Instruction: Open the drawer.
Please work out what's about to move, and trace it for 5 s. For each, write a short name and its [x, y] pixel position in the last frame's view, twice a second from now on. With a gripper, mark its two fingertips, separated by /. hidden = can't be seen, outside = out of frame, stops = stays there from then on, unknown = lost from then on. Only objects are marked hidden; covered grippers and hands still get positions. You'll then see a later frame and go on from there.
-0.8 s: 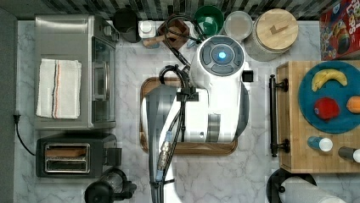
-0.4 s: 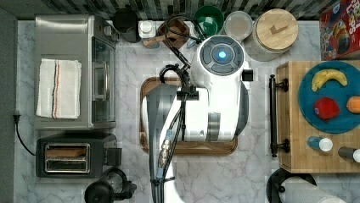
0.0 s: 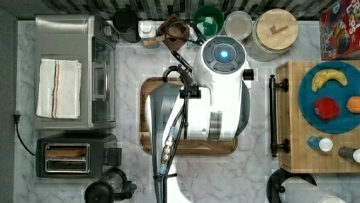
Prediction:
wooden drawer with black handle: [316, 117] [316, 117] [316, 117] [316, 117] [316, 117] [316, 117] [316, 117] [316, 117] [313, 117] [302, 117] [283, 117]
gripper: [216, 101]/[193, 83] [231, 104]/[203, 97] [256, 99]/[229, 100] [280, 106]/[253, 106] [289, 100]/[262, 101] [281, 103]/[256, 104] [279, 103]/[255, 105] [284, 109]/[260, 111] [279, 111]/[256, 111] [266, 114]/[243, 112] [247, 109]/[223, 110]

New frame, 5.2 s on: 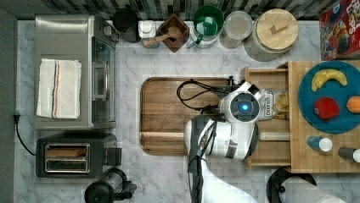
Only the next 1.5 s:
wooden drawer with black handle: [276, 117] [263, 117] [258, 117] [258, 117]
bag of potato chips: [280, 104] [267, 105] [262, 105] [262, 105]
white rectangular stick: [276, 136] [263, 136] [257, 136] [257, 136]
gripper: [238, 108]/[215, 108] [223, 107]/[200, 107] [220, 107]/[197, 105] [220, 108]/[197, 104]

